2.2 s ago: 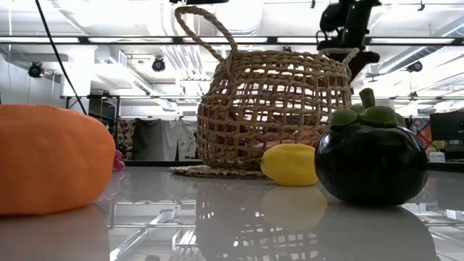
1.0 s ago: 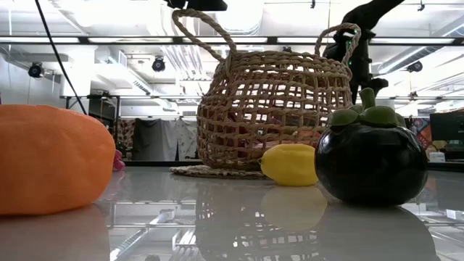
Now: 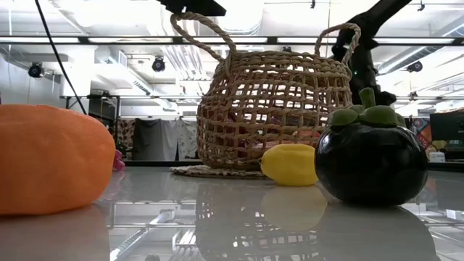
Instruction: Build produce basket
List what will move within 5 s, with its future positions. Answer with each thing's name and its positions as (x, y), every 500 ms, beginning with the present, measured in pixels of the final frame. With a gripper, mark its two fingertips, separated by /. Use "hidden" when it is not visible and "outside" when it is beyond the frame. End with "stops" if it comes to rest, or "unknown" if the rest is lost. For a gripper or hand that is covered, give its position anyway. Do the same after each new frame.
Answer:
red dragon fruit: hidden hidden hidden hidden hidden hidden hidden (270, 10) (269, 13) (269, 16) (273, 22)
robot's left gripper: (219, 7)/(224, 12) (219, 7)/(224, 11) (219, 7)/(224, 11) (219, 7)/(225, 11) (221, 0)/(228, 1) outside outside outside outside outside outside
robot's right gripper: (363, 130)/(380, 134) (365, 145)/(381, 147) (365, 148)/(375, 150) (345, 123)/(354, 125) (323, 65)/(332, 68) outside outside (283, 6)/(280, 19) (282, 10)/(279, 23) (281, 14)/(279, 29) outside/(295, 20)

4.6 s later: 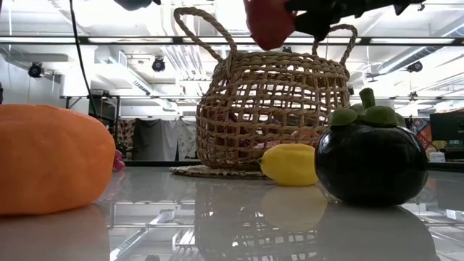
woven basket: (273, 104) (274, 104) (277, 105) (278, 105) (277, 105) (277, 104) (277, 104) (276, 104) (268, 104) (264, 101) (272, 101)
red dragon fruit: (269, 16) (276, 28) (286, 56) (282, 76) (287, 99) (287, 105) (287, 106) (286, 106) (272, 108) (241, 109) (254, 106)
robot's left gripper: outside outside (291, 23)/(291, 23) (285, 37)/(285, 37) (280, 39)/(287, 38) (274, 11)/(282, 9) outside outside (136, 67)/(137, 61) (123, 58)/(124, 51) (148, 25)/(149, 16)
robot's right gripper: (282, 11)/(281, 28) (297, 2)/(298, 21) outside/(302, 16) (302, 5)/(302, 23) (301, 10)/(302, 28) (291, 32)/(293, 48) (290, 9)/(291, 29) outside outside outside outside

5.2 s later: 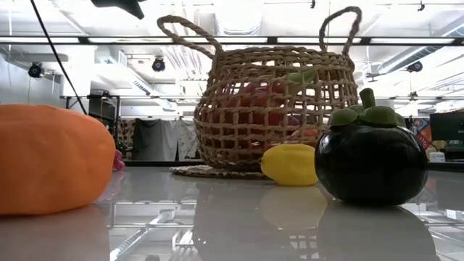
robot's left gripper: (144, 17)/(144, 2) (49, 35)/(49, 14) (34, 80)/(34, 82) (28, 109)/(34, 114) (28, 126)/(34, 136) (39, 133)/(46, 143) (44, 134)/(53, 142) (47, 124)/(60, 128) (40, 125)/(58, 125) (41, 137)/(59, 139) (45, 138)/(60, 140)

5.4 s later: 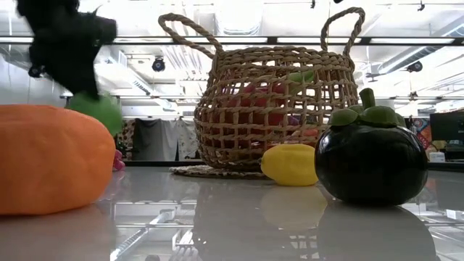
bright green round fruit: (94, 117) (175, 14) hidden hidden hidden hidden hidden hidden (218, 0) (277, 52) (316, 88)
robot's left gripper: (85, 105)/(94, 101) outside outside outside outside outside outside outside outside outside outside
robot's right gripper: outside outside outside outside outside outside outside outside outside outside outside/(282, 1)

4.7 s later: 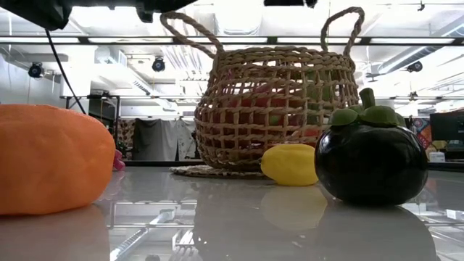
robot's left gripper: outside outside outside (150, 46)/(152, 22) outside outside outside outside outside outside (267, 6)/outside
robot's right gripper: (256, 1)/(263, 10) outside/(284, 7) outside/(283, 2) outside outside outside/(295, 6) outside/(295, 6) outside/(296, 7) outside/(311, 12) outside/(327, 16) outside/(335, 11)

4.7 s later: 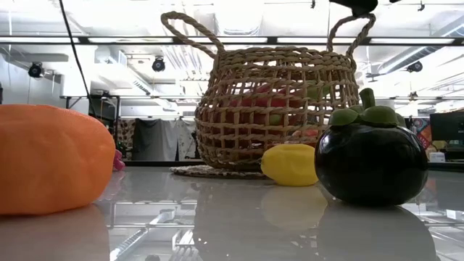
bright green round fruit: (316, 88) (316, 88) (313, 89) (314, 93) (316, 96) stops
olive green pear: hidden (299, 37) (286, 97) (287, 100) (289, 103) stops
robot's left gripper: outside (279, 42)/(283, 35) (252, 89)/(257, 90) (248, 89)/(255, 91) (250, 22)/(253, 19) outside outside outside outside outside outside
robot's right gripper: outside/(330, 3) outside/(336, 11) outside/(336, 17) outside/(336, 18) outside/(331, 20) outside outside outside/(411, 13) (438, 50)/(384, 79) (409, 114)/(364, 129) (393, 121)/(348, 146)

